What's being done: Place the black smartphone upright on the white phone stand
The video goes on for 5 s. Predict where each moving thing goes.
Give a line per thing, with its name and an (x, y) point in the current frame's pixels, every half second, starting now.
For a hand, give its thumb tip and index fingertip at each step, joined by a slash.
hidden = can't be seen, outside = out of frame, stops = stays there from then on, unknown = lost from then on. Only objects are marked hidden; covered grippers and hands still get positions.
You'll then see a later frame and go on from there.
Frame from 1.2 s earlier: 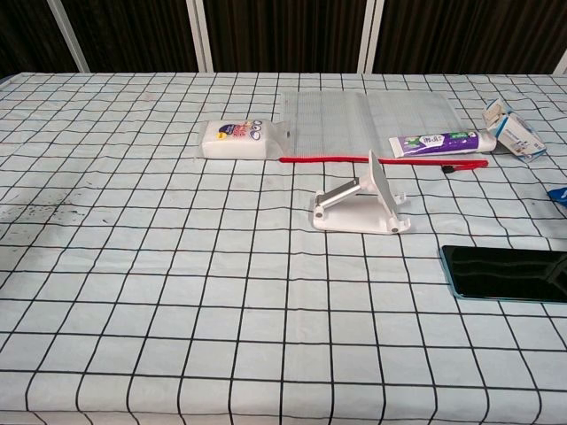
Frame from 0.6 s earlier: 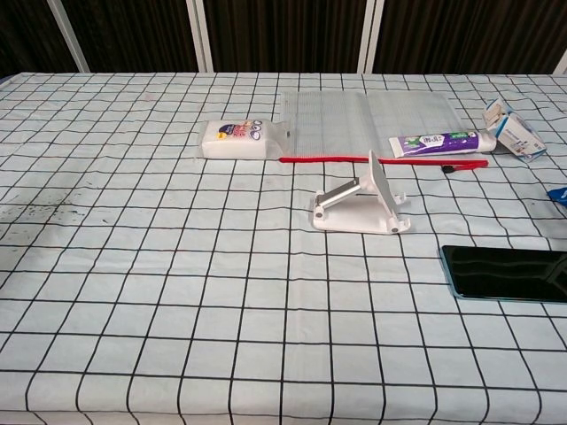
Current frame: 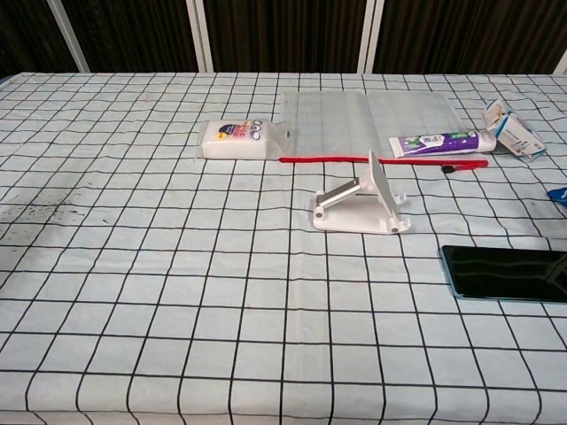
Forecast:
black smartphone with blue edges: (517, 274) (517, 274) (517, 274) (517, 274) (517, 273) (516, 274) (509, 259) (468, 177) (411, 115) (389, 104) (379, 108)
black and silver robot hand: outside outside (532, 300)/(490, 216) (506, 303)/(468, 230) (497, 300)/(466, 240) (494, 300)/(467, 244) (486, 281)/(463, 225) (452, 176)/(435, 130) (406, 94)/(390, 75) (386, 82)/(375, 69) (375, 91)/(370, 72)

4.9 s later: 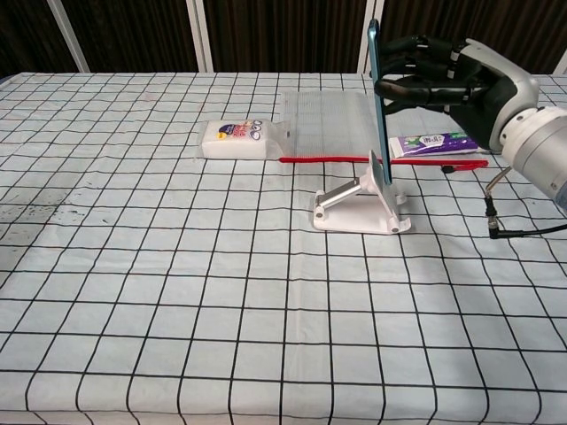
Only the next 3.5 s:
black smartphone with blue edges: (380, 104) (373, 130) (368, 144) (366, 151) (367, 156) (366, 159) (361, 161) (361, 161)
white phone stand: (361, 201) (356, 201) (348, 200) (344, 199) (344, 196) (346, 197) stops
black and silver robot hand: (377, 87)/(371, 71) (368, 115)/(365, 83) (362, 130)/(360, 95) (360, 138)/(357, 102) (360, 145)/(357, 107) (356, 155)/(368, 107) (357, 170)/(381, 95) (374, 193)/(390, 104)

